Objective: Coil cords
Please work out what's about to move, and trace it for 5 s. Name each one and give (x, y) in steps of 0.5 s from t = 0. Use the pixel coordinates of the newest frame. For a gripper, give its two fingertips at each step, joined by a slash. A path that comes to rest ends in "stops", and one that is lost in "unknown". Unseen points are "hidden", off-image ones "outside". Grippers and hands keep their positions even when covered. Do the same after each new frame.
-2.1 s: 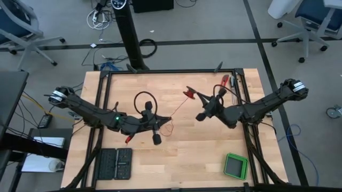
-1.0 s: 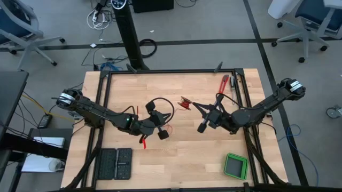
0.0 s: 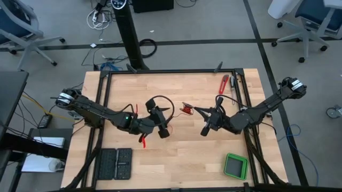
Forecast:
black wire spool: (187, 109) (187, 103) (186, 106) (184, 108) (185, 107) (185, 107) (190, 102) (196, 91) (193, 96) (189, 112) (190, 118)
robot's left gripper: (170, 108)/(173, 116) (170, 111)/(173, 119) (176, 113)/(179, 121) (181, 115)/(183, 123) (181, 117)/(183, 121) (177, 115)/(177, 115) (167, 110)/(167, 110) (173, 127)/(173, 127) (173, 123)/(173, 123) (160, 110)/(160, 110) (156, 103)/(156, 103)
robot's right gripper: (195, 108)/(195, 108) (195, 103)/(195, 103) (193, 106)/(193, 106) (192, 107)/(192, 107) (192, 106)/(192, 106) (193, 107)/(193, 107) (196, 105)/(196, 105) (205, 91)/(205, 91) (198, 98)/(198, 98) (198, 113)/(198, 113) (196, 120)/(196, 120)

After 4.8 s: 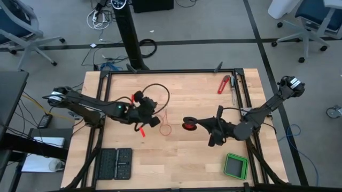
black wire spool: (189, 124) (192, 108) (197, 85) (197, 102) (196, 120) (199, 115) (203, 96) (207, 77) (202, 90) (196, 103) (192, 112)
red wire: (167, 121) (169, 118) (176, 115) (174, 118) (171, 121) (172, 120) (176, 118) (179, 116) (176, 118) (173, 119) (171, 120)
robot's left gripper: (157, 103)/(157, 104) (159, 107)/(159, 107) (170, 124)/(170, 124) (167, 123)/(167, 123) (161, 111)/(161, 111) (157, 98)/(157, 98) (166, 113)/(166, 113) (171, 129)/(171, 129) (164, 116)/(164, 117) (162, 108)/(162, 109) (163, 106)/(166, 114)
robot's right gripper: (197, 121)/(197, 121) (199, 106)/(199, 106) (204, 88)/(204, 88) (196, 98)/(196, 98) (201, 119)/(201, 119) (204, 117)/(204, 117) (207, 94)/(207, 94) (213, 81)/(213, 81) (195, 107)/(195, 107) (198, 120)/(198, 120) (202, 105)/(202, 105)

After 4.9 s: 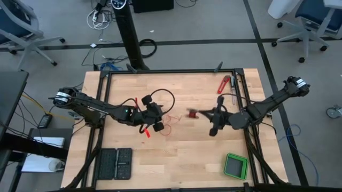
black wire spool: (192, 114) (193, 104) (189, 105) (189, 103) (192, 98) (193, 98) (190, 104) (189, 105) (190, 100) (190, 96) (191, 92)
robot's left gripper: (163, 106)/(166, 112) (171, 109)/(174, 119) (176, 108)/(179, 117) (177, 111)/(177, 111) (177, 111)/(177, 111) (180, 117)/(180, 117) (175, 116)/(175, 116) (167, 105)/(167, 106) (162, 101)/(167, 108) (170, 109)/(173, 117) (171, 114)/(174, 121)
robot's right gripper: (200, 111)/(200, 111) (201, 101)/(201, 101) (195, 105)/(195, 105) (195, 105)/(195, 105) (196, 106)/(196, 106) (204, 93)/(204, 93) (200, 97)/(200, 97) (198, 114)/(198, 114) (197, 106)/(197, 106) (197, 96)/(197, 96) (199, 94)/(199, 94)

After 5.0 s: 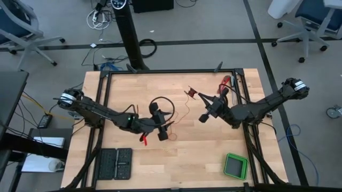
black wire spool: (191, 92) (193, 99) (199, 103) (201, 104) (191, 106) (186, 109) (185, 110) (189, 109) (190, 99) (190, 98) (193, 103)
robot's left gripper: (171, 114)/(174, 121) (167, 112)/(169, 120) (164, 108)/(166, 115) (173, 110)/(176, 118) (178, 110)/(181, 118) (177, 107)/(180, 114) (178, 111)/(178, 111) (174, 109)/(174, 109) (181, 121)/(181, 121) (177, 116)/(177, 116) (160, 103)/(160, 103)
robot's right gripper: (199, 94)/(199, 94) (202, 100)/(202, 100) (209, 104)/(209, 104) (212, 103)/(212, 103) (198, 106)/(198, 106) (194, 108)/(194, 108) (192, 110)/(192, 110) (196, 108)/(196, 108) (202, 92)/(202, 92) (197, 100)/(197, 100) (202, 107)/(202, 107)

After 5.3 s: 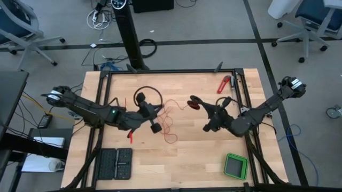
black wire spool: (194, 102) (193, 110) (191, 118) (190, 126) (193, 102) (196, 87) (200, 82) (198, 99) (196, 109) (194, 106) (193, 105)
robot's left gripper: (164, 106)/(164, 106) (177, 125)/(177, 126) (176, 122)/(176, 122) (163, 105)/(163, 105) (171, 115)/(171, 116) (178, 125)/(178, 125) (179, 132)/(179, 132) (165, 110)/(165, 110) (152, 96)/(152, 96) (156, 109)/(156, 109) (155, 113)/(155, 113)
robot's right gripper: (202, 103)/(202, 103) (210, 86)/(210, 86) (201, 92)/(201, 92) (197, 124)/(197, 124) (198, 103)/(198, 103) (203, 87)/(203, 87) (207, 85)/(207, 85) (204, 104)/(204, 104) (203, 114)/(203, 114) (202, 104)/(202, 104) (201, 105)/(201, 105)

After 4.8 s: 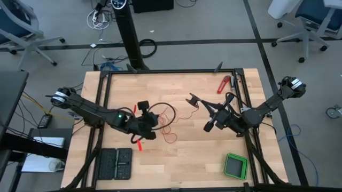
black wire spool: (193, 100) (193, 111) (193, 112) (194, 104) (199, 88) (200, 83) (200, 81) (195, 84) (191, 101) (191, 119) (192, 124)
robot's left gripper: (159, 115)/(159, 115) (148, 105)/(148, 105) (143, 94)/(143, 94) (149, 100)/(149, 100) (168, 129)/(168, 129) (166, 136)/(166, 136) (164, 144)/(164, 145) (167, 142)/(166, 142) (166, 119)/(166, 119) (165, 106)/(165, 106) (165, 110)/(165, 110)
robot's right gripper: (202, 101)/(202, 101) (202, 111)/(202, 111) (201, 113)/(201, 113) (201, 101)/(201, 101) (206, 87)/(206, 87) (210, 85)/(210, 85) (210, 82)/(210, 82) (201, 87)/(201, 87) (200, 101)/(200, 101) (199, 118)/(199, 118) (201, 114)/(201, 114)

